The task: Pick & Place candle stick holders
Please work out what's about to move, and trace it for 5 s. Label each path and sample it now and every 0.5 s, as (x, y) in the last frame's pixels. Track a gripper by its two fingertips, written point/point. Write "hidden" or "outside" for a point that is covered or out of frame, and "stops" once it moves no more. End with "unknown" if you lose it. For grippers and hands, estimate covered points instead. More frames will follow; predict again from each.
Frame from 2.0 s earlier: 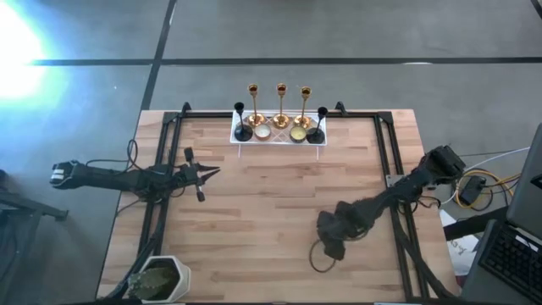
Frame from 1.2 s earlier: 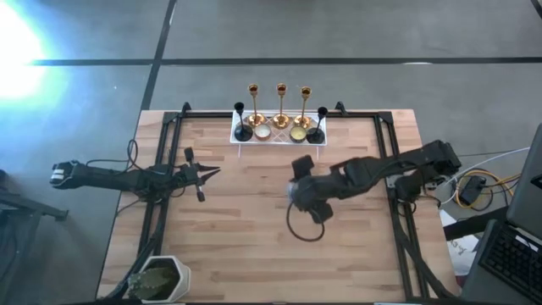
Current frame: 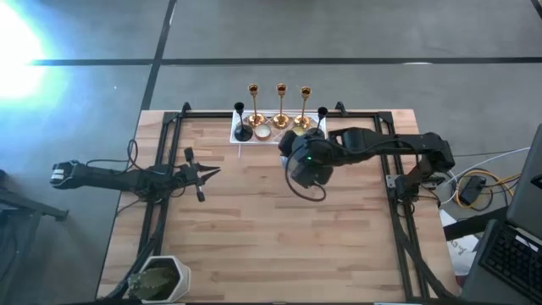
light blue candle tin: (288, 160) hidden hidden (282, 137) hidden (280, 131) stops
robot's right gripper: (296, 166)/(283, 155) (293, 151)/(278, 144) (289, 144)/(274, 139) (288, 138)/(273, 134) (285, 136)/(270, 132) (288, 135)/(273, 131) (289, 135)/(274, 131) (289, 134)/(274, 129) (289, 133)/(273, 129) (287, 132)/(272, 127) (285, 139)/(272, 129)

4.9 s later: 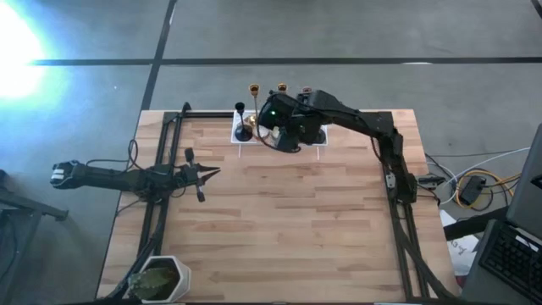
robot's left gripper: (220, 169)/(221, 171) (220, 169)/(221, 171) (220, 169)/(221, 171) (220, 169)/(221, 171) (220, 169)/(221, 171) (220, 169)/(221, 171) (220, 170)/(221, 171) (216, 173)/(216, 174) (214, 181)/(214, 183) stops
robot's right gripper: (286, 134)/(271, 128) (301, 157)/(298, 146) (328, 160)/(328, 160) (328, 173)/(328, 173) (334, 183)/(334, 183) (344, 183)/(344, 183) stops

